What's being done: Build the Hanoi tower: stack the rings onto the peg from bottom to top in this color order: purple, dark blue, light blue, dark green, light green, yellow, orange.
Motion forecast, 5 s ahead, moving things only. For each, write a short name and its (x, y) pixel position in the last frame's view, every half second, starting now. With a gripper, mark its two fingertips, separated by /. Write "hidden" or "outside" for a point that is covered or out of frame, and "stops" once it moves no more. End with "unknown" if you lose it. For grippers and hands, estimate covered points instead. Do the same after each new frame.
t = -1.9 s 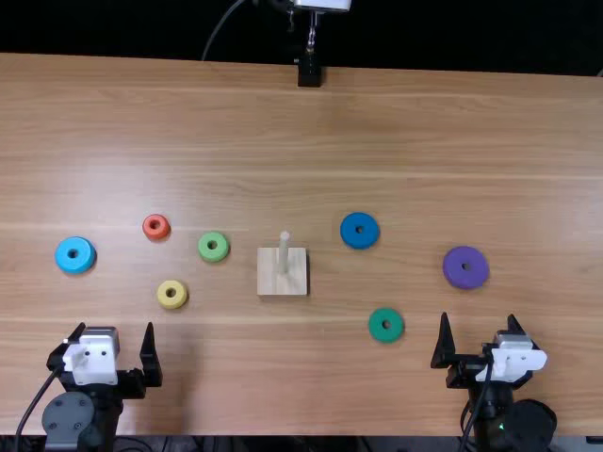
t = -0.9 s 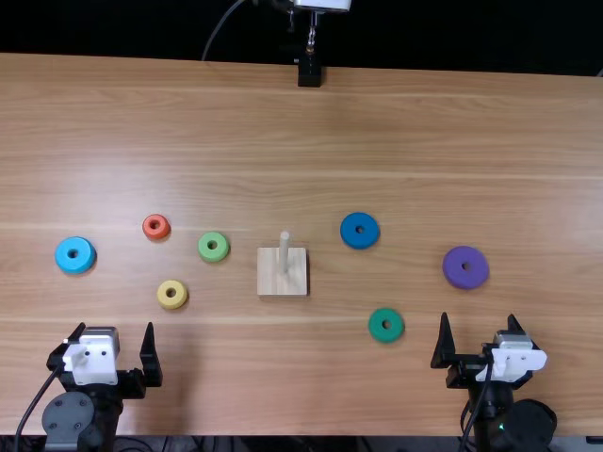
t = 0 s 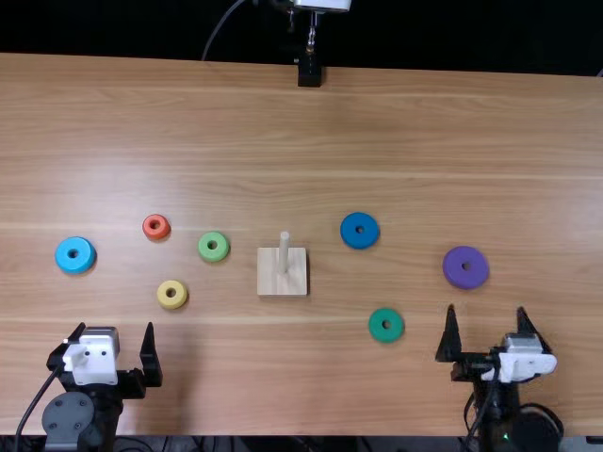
purple ring: (465, 267) (465, 267) (465, 267) (465, 267) (465, 267) (465, 267) (465, 267) (465, 267) (466, 268) (466, 265) (439, 261)
robot's right gripper: (451, 305)/(518, 306) (523, 302)/outside (530, 237)/outside (493, 240)/(562, 248) (471, 264)/(532, 271) (456, 269)/(510, 285) (447, 273)/(500, 287) (444, 261)/(496, 273) (440, 263)/(491, 275) (445, 257)/(485, 266) (437, 249)/(479, 257)

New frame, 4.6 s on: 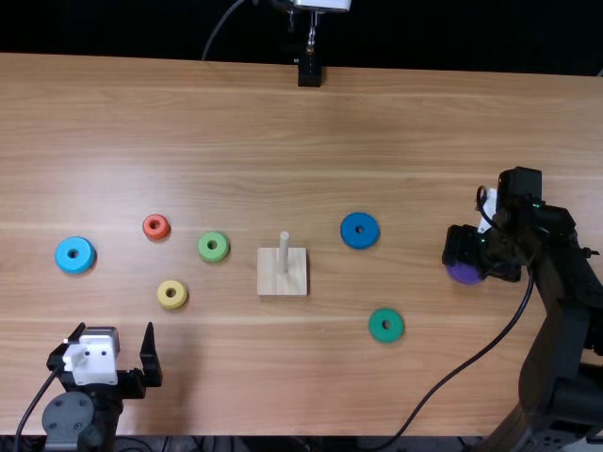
purple ring: (465, 264) (432, 260) (399, 257) (361, 255) (321, 240) (295, 233) (290, 231) (286, 234) (280, 244) (282, 248) (278, 264)
robot's right gripper: (444, 253)/(486, 263) (430, 244)/(473, 250) (371, 255)/(416, 245) (329, 260)/(376, 238) (288, 245)/(333, 218) (263, 240)/(307, 212) (259, 237)/(303, 210) (255, 240)/(299, 213) (248, 252)/(292, 224) (251, 255)/(295, 227) (250, 256)/(296, 227)

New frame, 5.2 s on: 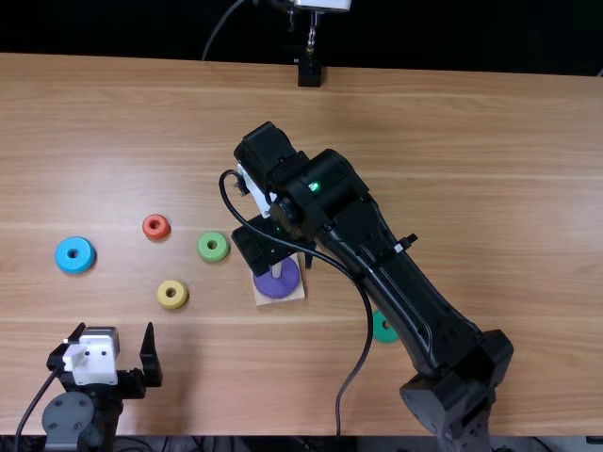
dark blue ring: hidden hidden (359, 231) (359, 231) (359, 231) (359, 231) (359, 231) (359, 231) (357, 230) (350, 227) (339, 225)
robot's right gripper: (248, 256)/(297, 226) (244, 254)/(296, 221) (304, 191)/(361, 173) (341, 234)/(396, 222) (334, 226)/(389, 216) (330, 231)/(383, 224) (328, 239)/(379, 232) (326, 238)/(376, 231) (329, 237)/(373, 231) (330, 231)/(367, 226) (316, 226)/(353, 218)

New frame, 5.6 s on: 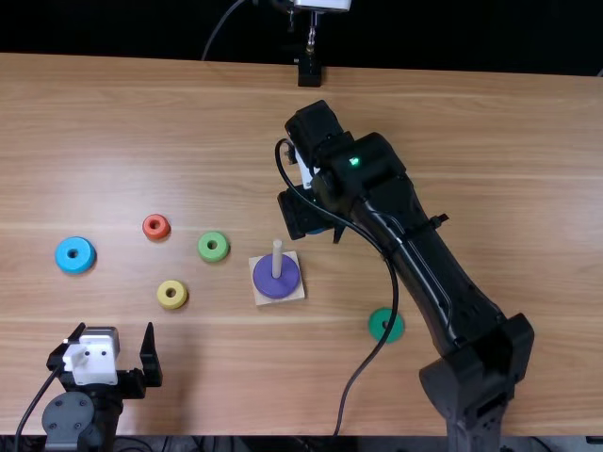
dark blue ring: (315, 215) (318, 214) (301, 222) (284, 231) (284, 238) (285, 244) (283, 240) (280, 235) (280, 236) stops
robot's right gripper: (289, 220)/(330, 207) (292, 220)/(335, 204) (269, 229)/(312, 209) (257, 240)/(300, 217) (263, 255)/(305, 233) (263, 255)/(305, 233) (260, 254)/(301, 233) (255, 246)/(297, 225) (255, 248)/(296, 227) (256, 249)/(297, 228) (253, 253)/(294, 231)

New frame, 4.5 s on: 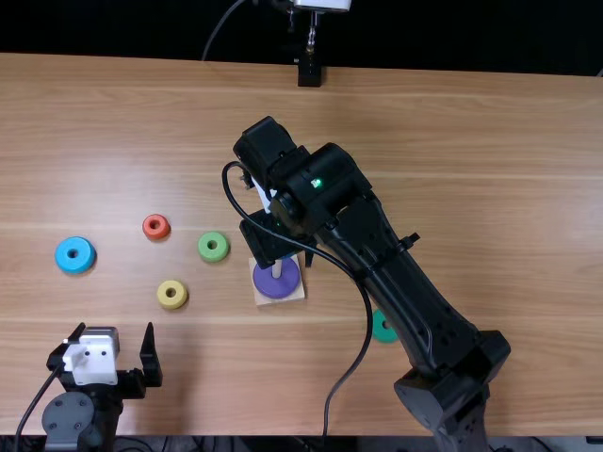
dark blue ring: (280, 238) (278, 240) (277, 245) (276, 263) (276, 272) stops
robot's right gripper: (256, 249)/(297, 228) (253, 252)/(294, 231) (253, 257)/(294, 235) (248, 259)/(298, 232) (245, 259)/(300, 230) (296, 206)/(356, 188) (373, 176)/(437, 169) (459, 226)/(529, 228) (465, 290)/(536, 290) (451, 306)/(518, 306) (442, 312)/(505, 312)

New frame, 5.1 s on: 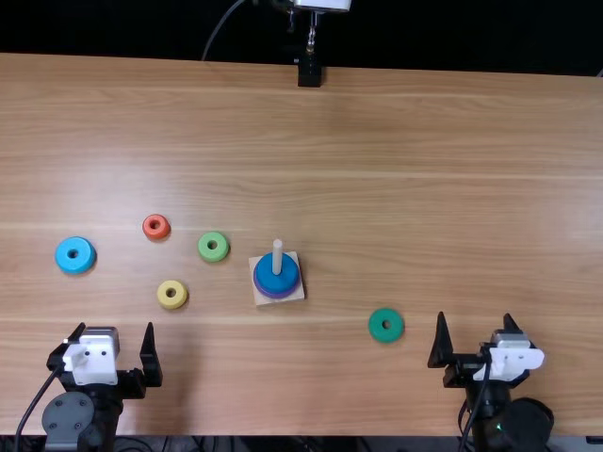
robot's left gripper: (90, 325)/(153, 325) (90, 325)/(153, 325) (90, 325)/(153, 325) (90, 325)/(153, 325) (88, 326)/(151, 325) (55, 322)/(125, 315) (19, 346)/(88, 322) (11, 311)/(79, 289) (10, 290)/(75, 272) (30, 265)/(90, 253) (36, 265)/(95, 253)

